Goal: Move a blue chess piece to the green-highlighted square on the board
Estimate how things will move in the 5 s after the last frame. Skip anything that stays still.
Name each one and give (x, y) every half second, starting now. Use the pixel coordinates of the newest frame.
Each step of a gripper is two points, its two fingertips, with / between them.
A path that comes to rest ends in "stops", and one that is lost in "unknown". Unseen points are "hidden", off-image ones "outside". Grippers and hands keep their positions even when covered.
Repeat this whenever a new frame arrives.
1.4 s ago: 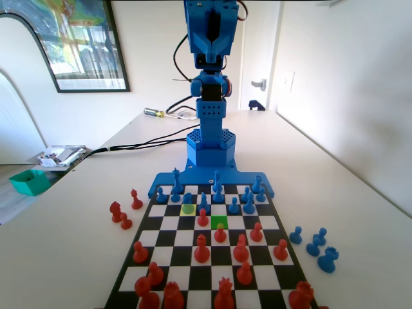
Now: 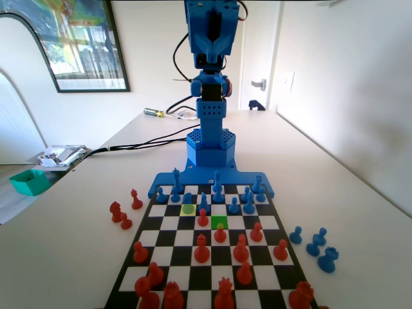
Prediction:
blue chess knight: (188, 204) (188, 204) (188, 204) (188, 204) (188, 204) (188, 204) (188, 204) (187, 201) (183, 195) (179, 187) (198, 188)
gripper: (206, 78)/(206, 78) (195, 74)/(195, 74) (162, 126)/(162, 126) (163, 178)/(164, 179) (175, 198)/(180, 203) (183, 205)/(189, 209) (183, 209)/(189, 213) (183, 211)/(186, 214) (183, 213)/(184, 213) (175, 195)/(176, 195) (195, 199)/(196, 199)

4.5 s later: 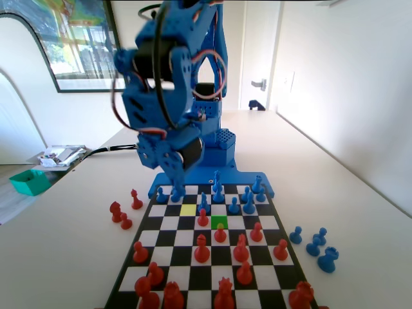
blue chess knight: (179, 187) (198, 188) (217, 204) (218, 211) (219, 216) stops
gripper: (175, 195)/(176, 195) (195, 199)/(196, 199) (210, 213)/(212, 214) (212, 218)/(213, 219) (212, 225)/(213, 225) (213, 228)/(214, 228) (211, 227)/(221, 230) (211, 226)/(226, 231) (199, 186)/(210, 188) (191, 96)/(197, 96) (198, 92)/(198, 92)

